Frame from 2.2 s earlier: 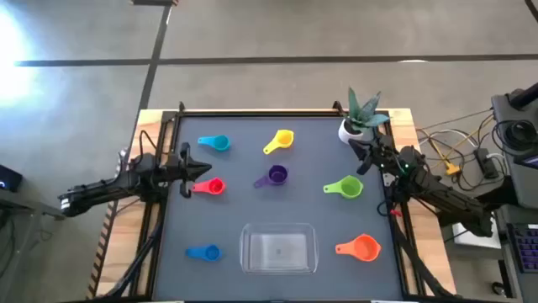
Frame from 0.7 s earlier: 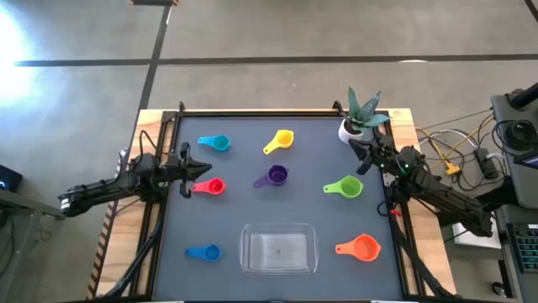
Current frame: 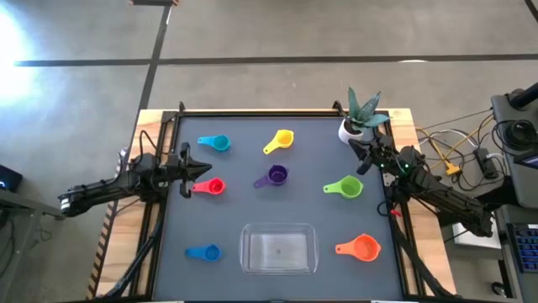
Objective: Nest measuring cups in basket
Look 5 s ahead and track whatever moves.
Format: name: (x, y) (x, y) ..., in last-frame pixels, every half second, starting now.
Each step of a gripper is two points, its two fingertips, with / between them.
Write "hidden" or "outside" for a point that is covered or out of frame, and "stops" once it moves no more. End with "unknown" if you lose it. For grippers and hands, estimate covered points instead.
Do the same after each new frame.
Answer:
robot's right gripper: (347, 142)/(347, 142) (347, 142)/(347, 142) (347, 142)/(347, 142) (347, 142)/(347, 142) (347, 142)/(347, 142) (347, 142)/(347, 142) (347, 142)/(347, 142) (355, 128)/(355, 128) (349, 153)/(349, 153) (345, 181)/(345, 181) (344, 197)/(347, 190)

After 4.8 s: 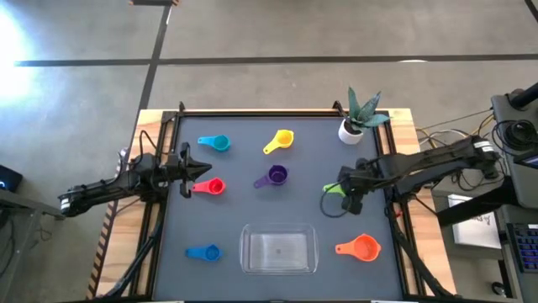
green measuring cup: (345, 187) (345, 187) (347, 185) (348, 187) (354, 214) (361, 236) (361, 238) (361, 239) (360, 241) (354, 232) (338, 206)
robot's right gripper: (345, 195)/(347, 190) (348, 199)/(351, 192) (351, 198)/(353, 194) (349, 196)/(349, 196) (364, 238)/(364, 238) (367, 258)/(367, 258) (370, 257)/(370, 257) (370, 258)/(371, 257) (368, 266)/(369, 259) (367, 264)/(369, 257) (362, 239)/(362, 239)

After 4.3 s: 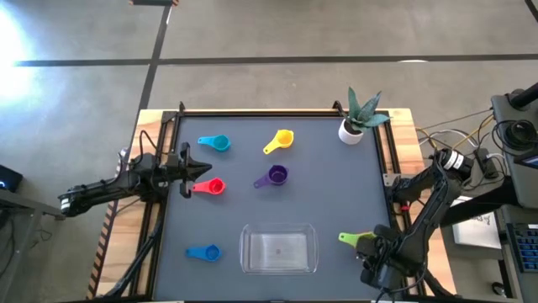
green measuring cup: (360, 242) (344, 217) (329, 191) (316, 171) (313, 175) (309, 179) stops
orange measuring cup: (361, 244) hidden hidden hidden hidden (310, 181) stops
purple measuring cup: (272, 177) (272, 177) (272, 177) (272, 177) (272, 177) (272, 177) (273, 176) (269, 182) (265, 191) stops
robot's right gripper: (367, 265)/(369, 257) (367, 255)/(367, 254) (339, 212)/(339, 212) (319, 184)/(319, 184) (312, 193)/(312, 191) (297, 181)/(298, 172) (278, 173)/(279, 165) (277, 171)/(278, 165) (275, 167)/(276, 159) (273, 177)/(274, 167) (270, 194)/(270, 183)

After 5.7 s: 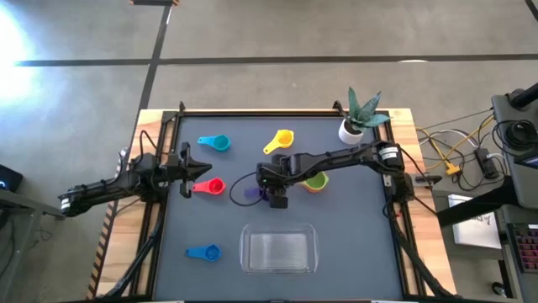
purple measuring cup: (262, 192) (266, 201) (267, 201) (268, 200) (272, 183) (307, 171) (311, 174) (312, 178) stops
robot's right gripper: (271, 187)/(272, 183) (270, 181)/(270, 181) (270, 188)/(269, 182) (269, 187)/(268, 182) (276, 167)/(276, 166) (316, 160)/(317, 159) (322, 168)/(322, 168) (319, 173)/(325, 168) (311, 164)/(314, 156) (319, 169)/(321, 163) (320, 173)/(323, 166)

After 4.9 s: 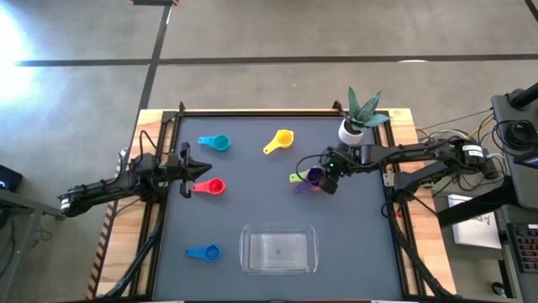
yellow measuring cup: (280, 141) (280, 141) (280, 141) (281, 141) (292, 145) (305, 151) (315, 162) (312, 168) (310, 174) stops
robot's right gripper: (321, 174)/(324, 168) (306, 172)/(308, 164) (286, 154)/(287, 144) (287, 147)/(286, 138) (293, 138)/(293, 138) (314, 162)/(314, 162) (322, 174)/(322, 174) (320, 179)/(320, 179) (319, 187)/(319, 187) (317, 185)/(315, 178) (315, 191)/(314, 182)

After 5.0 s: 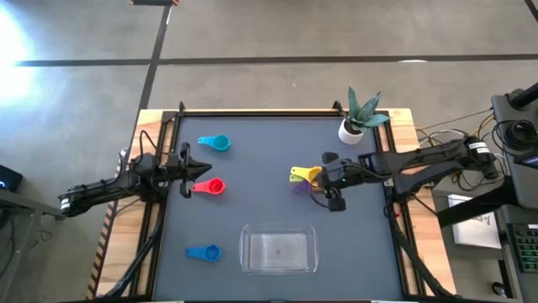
robot's left gripper: (212, 167)/(212, 167) (212, 167)/(212, 167) (212, 167)/(212, 167) (211, 164)/(211, 164) (200, 153)/(200, 153) (209, 131)/(210, 133) (210, 140)/(218, 151) (217, 139)/(222, 149) (220, 144)/(223, 151) (243, 144)/(243, 144) (289, 173)/(289, 173)
robot's right gripper: (315, 191)/(314, 182) (312, 182)/(313, 176) (314, 177)/(315, 174) (317, 176)/(318, 173) (317, 176)/(318, 173) (317, 176)/(318, 173) (316, 177)/(317, 174) (314, 178)/(315, 175) (314, 178)/(315, 175) (316, 171)/(317, 169) (329, 166)/(330, 163)

